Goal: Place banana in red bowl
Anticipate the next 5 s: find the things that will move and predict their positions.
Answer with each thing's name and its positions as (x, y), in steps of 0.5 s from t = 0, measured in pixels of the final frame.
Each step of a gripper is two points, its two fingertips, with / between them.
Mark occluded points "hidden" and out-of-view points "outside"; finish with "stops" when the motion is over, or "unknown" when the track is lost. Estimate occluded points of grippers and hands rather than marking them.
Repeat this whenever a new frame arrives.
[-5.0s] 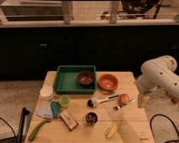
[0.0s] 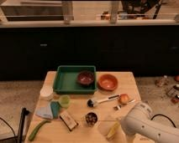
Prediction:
yellow banana: (113, 130) (113, 130) (113, 130) (113, 130) (113, 130) (114, 131) (115, 130) (120, 130) (121, 129) (122, 128) (124, 127)
robot's right gripper: (129, 140)/(118, 118) (127, 138)/(114, 118) (126, 138)/(113, 118) (124, 137)/(111, 118) (122, 135)/(110, 117) (119, 130)/(114, 123) (118, 127)/(117, 126) (125, 128)/(124, 127) (129, 127)/(128, 126) (129, 125)/(128, 124) (129, 123)/(128, 122)

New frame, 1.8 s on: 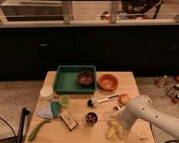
yellow banana: (113, 130) (113, 131) (113, 130) (118, 131) (121, 130) (122, 128) (123, 127) (123, 124) (121, 119) (120, 114) (118, 109)
robot's right gripper: (123, 136)/(110, 117) (120, 132)/(112, 121) (118, 127)/(117, 126) (120, 128)/(120, 126) (128, 128)/(127, 127) (129, 126)/(128, 125) (129, 124)/(128, 123) (129, 122)/(128, 120) (128, 118)/(127, 116) (127, 113)/(126, 112) (125, 106)/(125, 104)

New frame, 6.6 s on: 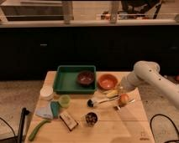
yellow banana: (114, 93) (113, 90) (112, 88) (111, 85) (111, 84) (111, 84) (111, 83) (111, 83) (111, 82) stops
robot's right gripper: (117, 91)/(117, 90) (117, 88)/(116, 87) (116, 86)/(115, 85) (115, 84)/(114, 83) (114, 82)/(114, 81) stops

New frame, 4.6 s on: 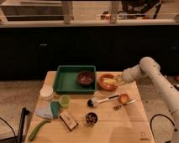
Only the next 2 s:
yellow banana: (111, 82) (111, 81) (110, 81) (109, 79) (107, 78)
robot's right gripper: (114, 82)/(114, 81) (113, 82)/(113, 81) (113, 81)/(113, 80) (111, 80)/(111, 79) (110, 78)/(110, 77)

